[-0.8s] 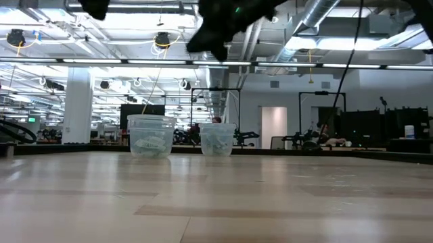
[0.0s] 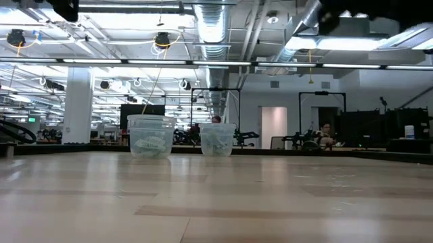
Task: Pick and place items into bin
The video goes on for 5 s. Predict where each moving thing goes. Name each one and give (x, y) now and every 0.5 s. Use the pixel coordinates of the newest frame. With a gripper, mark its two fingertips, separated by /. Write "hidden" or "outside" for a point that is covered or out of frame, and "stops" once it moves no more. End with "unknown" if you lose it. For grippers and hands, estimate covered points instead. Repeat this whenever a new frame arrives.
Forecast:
robot's left gripper: outside (98, 23)/(92, 17) (101, 40)/(95, 34) (102, 43)/(96, 37) stops
robot's right gripper: outside (343, 14)/(338, 19) (349, 40)/(344, 44) (353, 52)/(347, 56) stops

